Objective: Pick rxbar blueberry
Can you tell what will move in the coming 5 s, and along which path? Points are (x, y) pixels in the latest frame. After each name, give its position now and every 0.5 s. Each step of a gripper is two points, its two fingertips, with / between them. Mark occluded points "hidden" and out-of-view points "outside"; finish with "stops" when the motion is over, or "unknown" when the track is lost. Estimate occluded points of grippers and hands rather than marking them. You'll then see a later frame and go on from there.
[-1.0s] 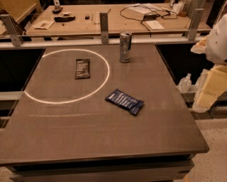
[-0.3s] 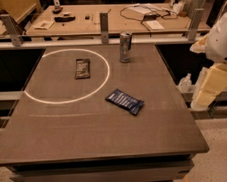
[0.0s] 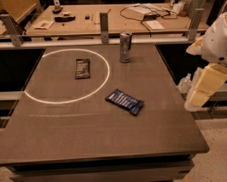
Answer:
robot gripper: (190, 108)/(188, 51) (173, 113)/(181, 58) (154, 120)/(173, 67) (148, 113)/(171, 67) (143, 111)/(168, 69) (141, 114)/(166, 72) (140, 114)/(165, 72) (131, 120)/(156, 76) (121, 123)/(148, 80) (115, 125)/(143, 83) (111, 128)/(138, 86)

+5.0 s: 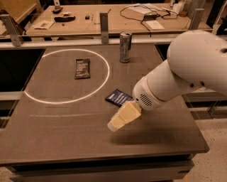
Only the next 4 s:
blue rxbar blueberry bar: (124, 102) (124, 102) (124, 102) (121, 105) (118, 107) stops
robot gripper: (111, 128)/(138, 86) (108, 128)/(134, 86) (107, 122)/(130, 86) (113, 108)/(123, 92) (116, 98)/(119, 95) (115, 97)/(117, 94) (116, 95)/(118, 92) (117, 89)/(119, 86) (118, 86)/(120, 84)

